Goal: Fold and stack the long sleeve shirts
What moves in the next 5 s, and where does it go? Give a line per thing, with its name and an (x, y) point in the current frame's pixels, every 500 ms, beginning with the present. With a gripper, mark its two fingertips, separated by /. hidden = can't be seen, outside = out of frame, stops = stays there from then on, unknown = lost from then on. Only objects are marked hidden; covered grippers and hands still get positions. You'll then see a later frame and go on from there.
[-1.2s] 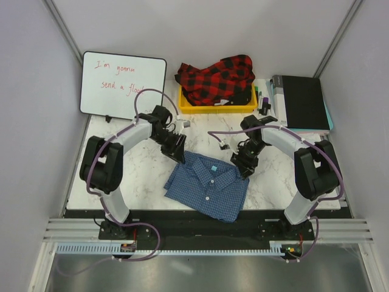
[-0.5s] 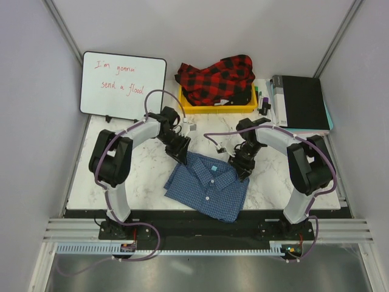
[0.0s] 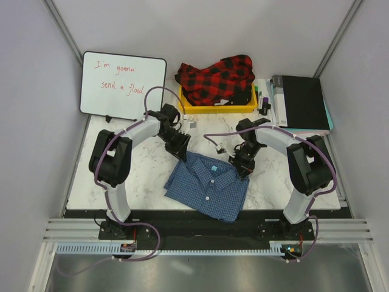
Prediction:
blue checked shirt: (208, 186) (208, 186) (208, 186) (208, 186) (208, 186) (208, 185) (205, 183) (203, 181) (175, 174) (134, 165) (123, 165)
robot's left gripper: (182, 160)/(186, 161) (184, 160)/(184, 160) (182, 159)/(186, 161) (183, 163)/(187, 166) (183, 164)/(186, 165) (182, 161)/(182, 161) (177, 154)/(188, 161) (203, 175)/(211, 190) (167, 160)/(180, 170) (117, 162)/(130, 171) (112, 151)/(125, 162)
robot's right gripper: (241, 179)/(241, 179) (243, 178)/(243, 178) (243, 181)/(244, 179) (242, 182)/(243, 177) (240, 182)/(241, 178) (244, 176)/(244, 176) (245, 177)/(248, 170) (254, 161)/(264, 150) (257, 156)/(268, 146) (256, 152)/(266, 143) (255, 145)/(265, 136)

